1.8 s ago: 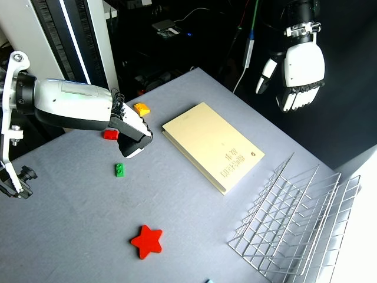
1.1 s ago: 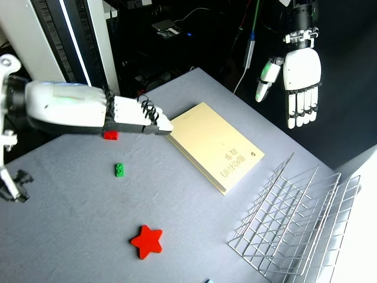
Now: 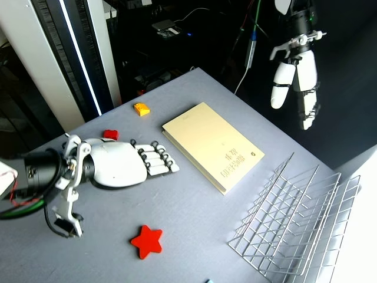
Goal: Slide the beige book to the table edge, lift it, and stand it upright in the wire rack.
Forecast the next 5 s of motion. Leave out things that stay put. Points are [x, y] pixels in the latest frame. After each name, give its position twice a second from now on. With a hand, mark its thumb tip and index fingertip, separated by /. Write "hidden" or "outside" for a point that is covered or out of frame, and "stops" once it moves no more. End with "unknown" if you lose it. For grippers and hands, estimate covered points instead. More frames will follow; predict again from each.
beige book: [213, 146] [213, 146] [213, 146] [213, 146] [213, 146] [222, 139] [224, 138] [227, 135] [233, 129] [239, 124] [240, 123]
left robot hand: [134, 152]/[165, 149] [147, 157]/[176, 155] [147, 160]/[175, 158] [160, 161]/[186, 160] [166, 159]/[191, 157] [176, 149]/[199, 146] [180, 150]/[204, 148] [185, 148]/[208, 146] [192, 140]/[215, 138] [199, 134]/[221, 132] [200, 131]/[222, 130]
right robot hand: [276, 107]/[305, 128] [283, 109]/[306, 128] [297, 108]/[318, 127] [303, 109]/[320, 125] [302, 109]/[318, 123] [293, 110]/[312, 124] [295, 111]/[313, 124] [296, 111]/[314, 125] [295, 112]/[313, 125] [295, 112]/[311, 124] [289, 115]/[306, 128]

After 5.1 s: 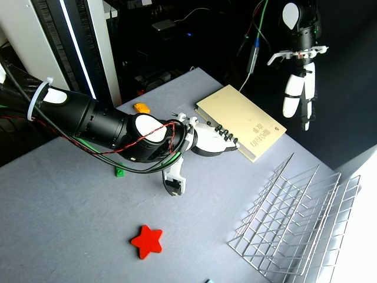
beige book: [240, 123] [242, 120] [245, 119] [248, 117] [250, 116] stops
left robot hand: [200, 131]/[221, 129] [200, 128]/[221, 125] [205, 126]/[225, 123] [209, 124]/[229, 121] [213, 123]/[233, 120] [216, 123]/[236, 121] [214, 122]/[235, 120] [183, 126]/[209, 123] [134, 121]/[170, 119] [111, 115]/[160, 111] [116, 106]/[161, 97]
right robot hand: [287, 116]/[305, 129] [277, 109]/[311, 125] [280, 109]/[314, 124] [284, 109]/[318, 123] [286, 108]/[320, 122] [287, 107]/[321, 121] [286, 107]/[320, 121] [283, 107]/[315, 121] [279, 108]/[310, 122] [277, 105]/[307, 118] [276, 106]/[304, 119]

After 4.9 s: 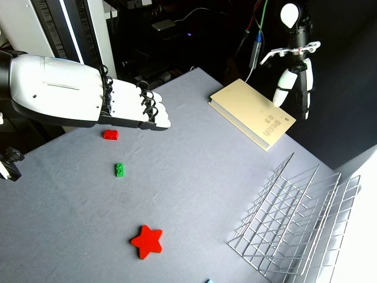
right robot hand: [276, 106]/[305, 119] [273, 108]/[301, 121] [270, 111]/[297, 123] [267, 113]/[294, 126] [264, 115]/[291, 127] [268, 115]/[289, 124] [274, 116]/[290, 123] [280, 117]/[290, 122] [284, 117]/[291, 121] [286, 116]/[295, 121] [294, 110]/[310, 119]

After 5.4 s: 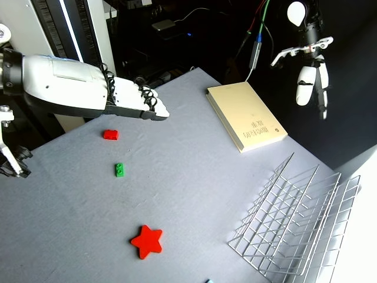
beige book: [246, 117] [246, 117] [246, 117] [246, 117] [246, 117] [246, 117] [246, 117] [246, 117] [247, 117] [252, 118] [261, 121]
left robot hand: [118, 99]/[158, 94] [119, 86]/[159, 81] [120, 82]/[161, 77] [119, 82]/[160, 78] [119, 83]/[159, 79] stops
right robot hand: [301, 104]/[323, 118] [283, 106]/[303, 116] [274, 104]/[292, 113] [270, 102]/[288, 112] [266, 100]/[284, 111] [261, 99]/[279, 111] [255, 100]/[274, 111] [250, 102]/[267, 112] [250, 102]/[264, 112] [254, 103]/[269, 113] [263, 105]/[279, 115]

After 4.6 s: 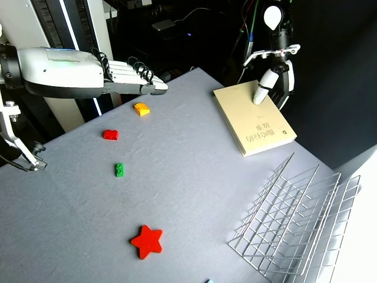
beige book: [254, 118] [264, 122] [289, 116] [314, 109] [337, 106] [353, 117] [364, 115] [373, 109] [376, 105] [376, 109] [376, 121]
right robot hand: [256, 103]/[271, 113] [266, 106]/[283, 116] [289, 93]/[307, 104] [311, 81]/[332, 91] [334, 72]/[355, 82] [358, 76]/[373, 82] [368, 73]/[376, 80] [374, 68]/[376, 78] outside outside [376, 86]/[376, 94]

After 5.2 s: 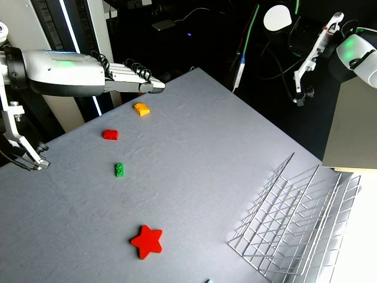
beige book: [376, 126] [359, 133] [342, 140] [335, 158] [333, 171] [335, 181] [340, 191] [342, 191] [343, 188] [352, 195] [355, 195]
wire rack: [297, 226] [297, 226] [297, 226] [297, 226] [297, 226] [297, 226] [299, 228] [302, 231] stops
right robot hand: [376, 86]/[376, 94] [348, 93]/[360, 98] [320, 101]/[343, 101] [306, 113]/[329, 112] [301, 123]/[325, 123] [302, 134]/[327, 133] [308, 143]/[332, 141] [312, 146]/[335, 144] [311, 145]/[334, 142] [319, 145]/[343, 143] [323, 145]/[346, 143]

